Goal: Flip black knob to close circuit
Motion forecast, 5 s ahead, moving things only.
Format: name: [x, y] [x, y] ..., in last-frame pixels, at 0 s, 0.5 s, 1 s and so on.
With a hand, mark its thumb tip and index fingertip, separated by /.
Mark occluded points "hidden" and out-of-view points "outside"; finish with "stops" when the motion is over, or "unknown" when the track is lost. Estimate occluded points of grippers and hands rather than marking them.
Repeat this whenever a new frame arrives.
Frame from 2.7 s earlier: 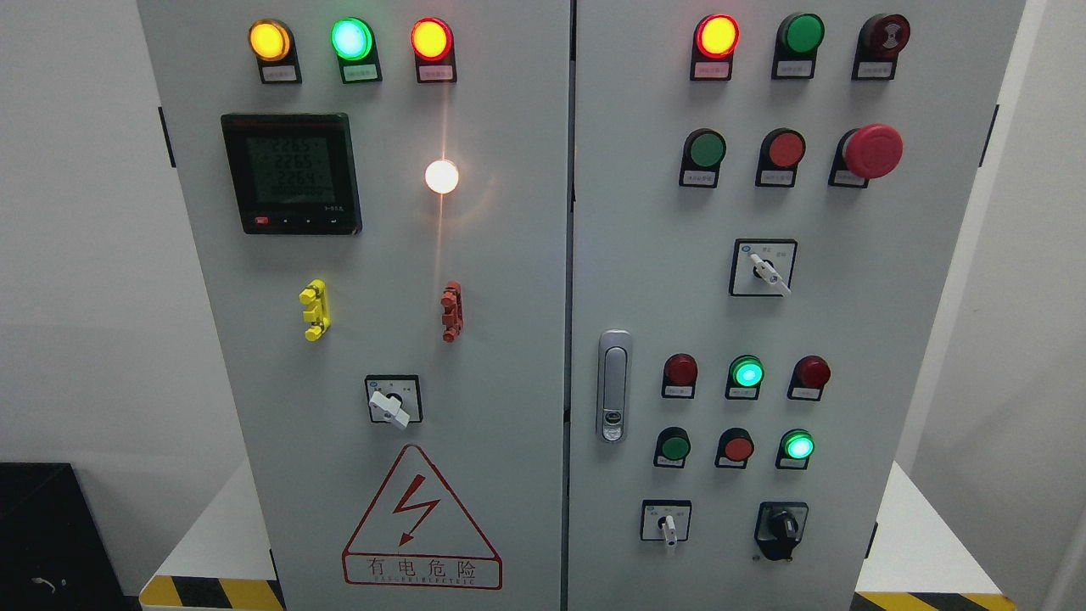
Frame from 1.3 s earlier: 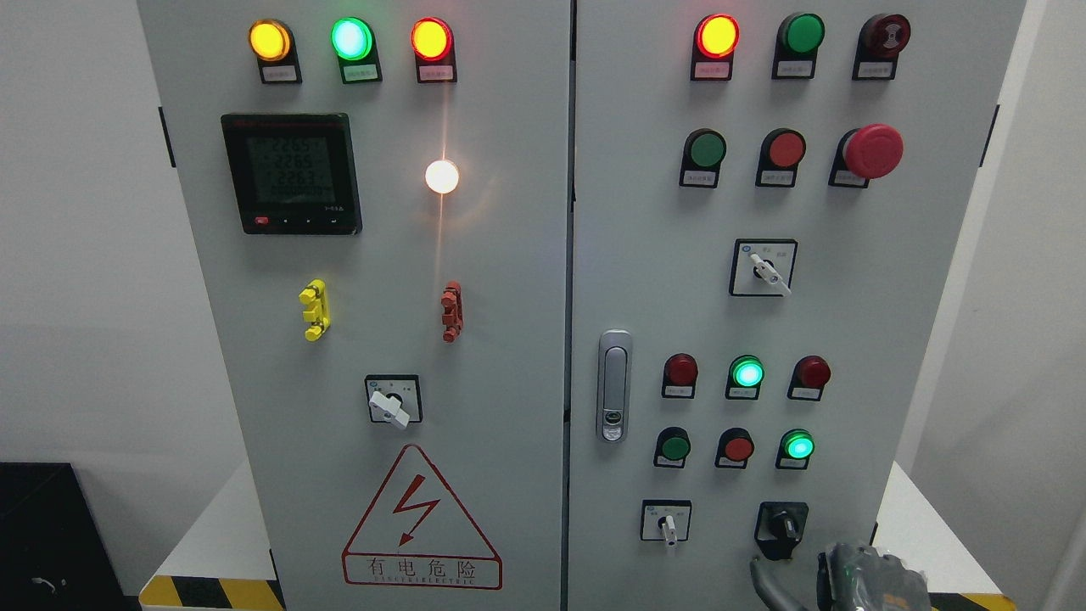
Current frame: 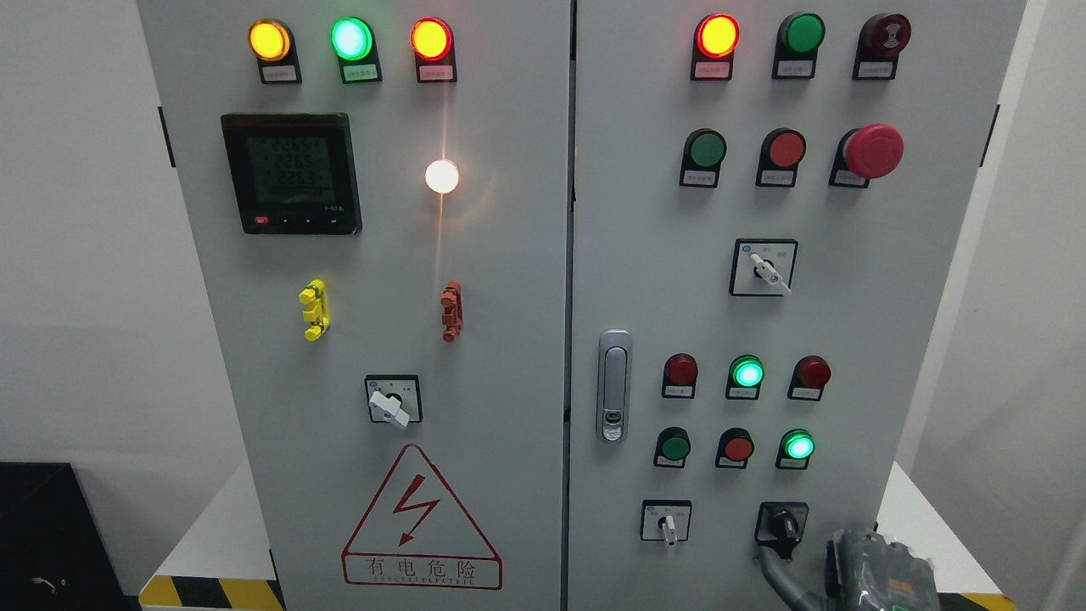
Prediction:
five-fingered robot hand: [762, 552]/[837, 540] [766, 548]/[841, 538] [769, 550]/[845, 538] [776, 551]/[852, 540] [783, 552]/[860, 540] [789, 553]/[867, 541] [791, 553]/[869, 541] [793, 553]/[871, 540] [790, 551]/[869, 538] [783, 548]/[863, 536] [776, 544]/[857, 534]

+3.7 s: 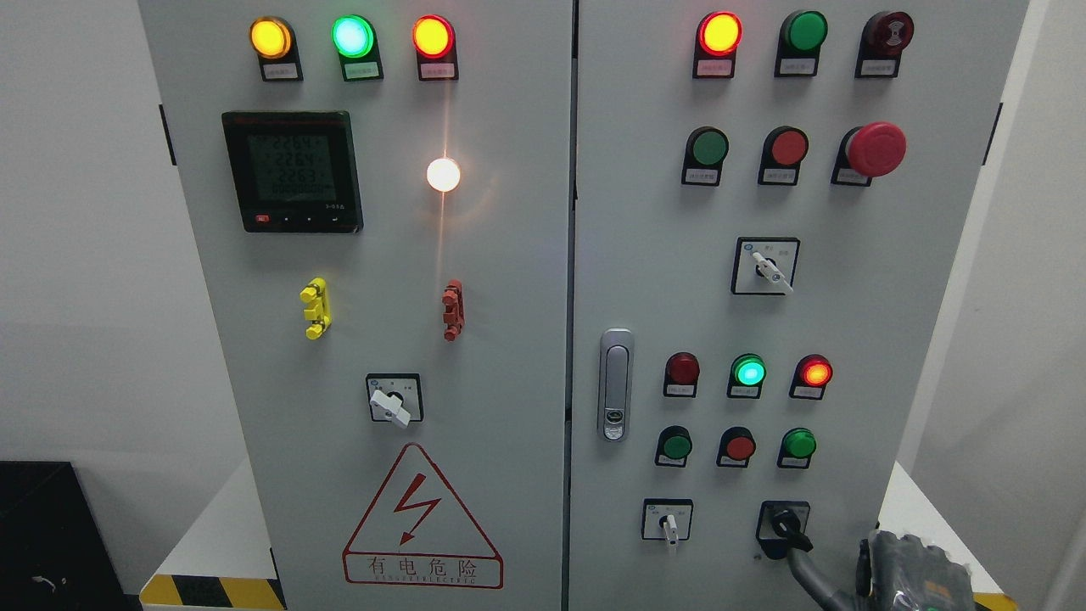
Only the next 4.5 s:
five-fingered robot hand: [794, 553]/[872, 540] [787, 550]/[867, 537] [781, 547]/[861, 535] [774, 543]/[855, 533] [775, 548]/[854, 541] [772, 554]/[849, 550] [753, 565]/[827, 557] [742, 573]/[813, 564] [754, 580]/[812, 581] [764, 586]/[811, 592]

